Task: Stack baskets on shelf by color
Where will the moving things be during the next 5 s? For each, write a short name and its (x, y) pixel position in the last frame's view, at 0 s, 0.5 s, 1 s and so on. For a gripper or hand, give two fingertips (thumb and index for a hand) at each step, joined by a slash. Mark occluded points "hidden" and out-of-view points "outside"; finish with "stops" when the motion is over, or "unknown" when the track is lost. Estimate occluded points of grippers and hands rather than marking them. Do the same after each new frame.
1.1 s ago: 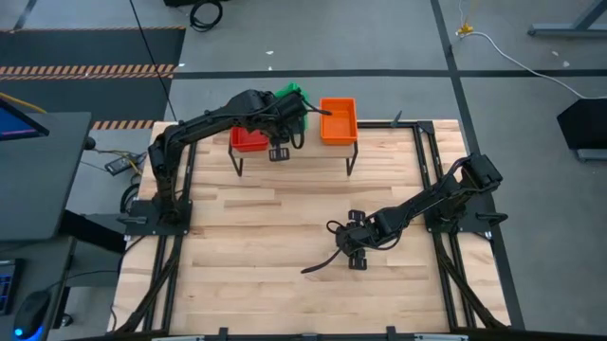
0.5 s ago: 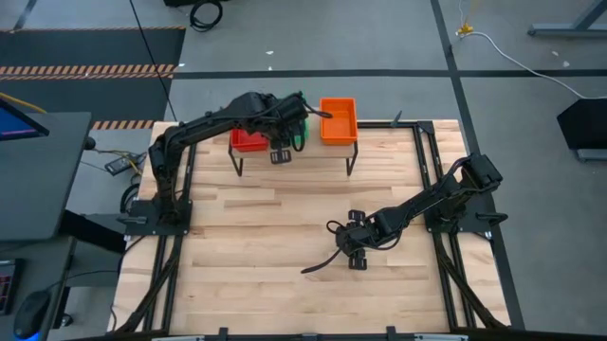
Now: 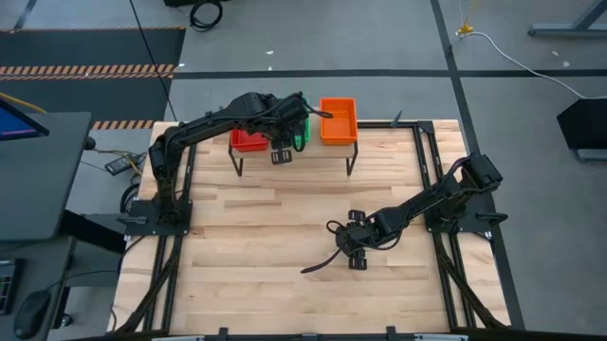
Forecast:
robot's left gripper: (286, 133)/(287, 140) (293, 129)/(294, 136) (284, 127)/(285, 134) (256, 162)/(257, 168) (233, 178)/(234, 183) (235, 185)/(236, 191) stops
robot's right gripper: (344, 250)/(345, 239) (343, 250)/(343, 239) (346, 217)/(348, 206) (347, 204)/(349, 192) (366, 202)/(367, 191) (373, 203)/(373, 191) (372, 205)/(371, 194) (371, 202)/(371, 191) (374, 197)/(375, 185) (378, 198)/(378, 187) (378, 200)/(378, 189)

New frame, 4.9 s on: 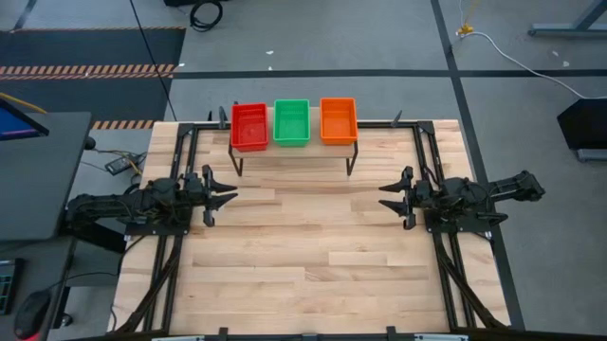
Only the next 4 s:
human hand: outside outside outside outside outside (0, 326)/(10, 300) (1, 321)/(18, 296) (2, 319)/(24, 296) (2, 319)/(26, 297)

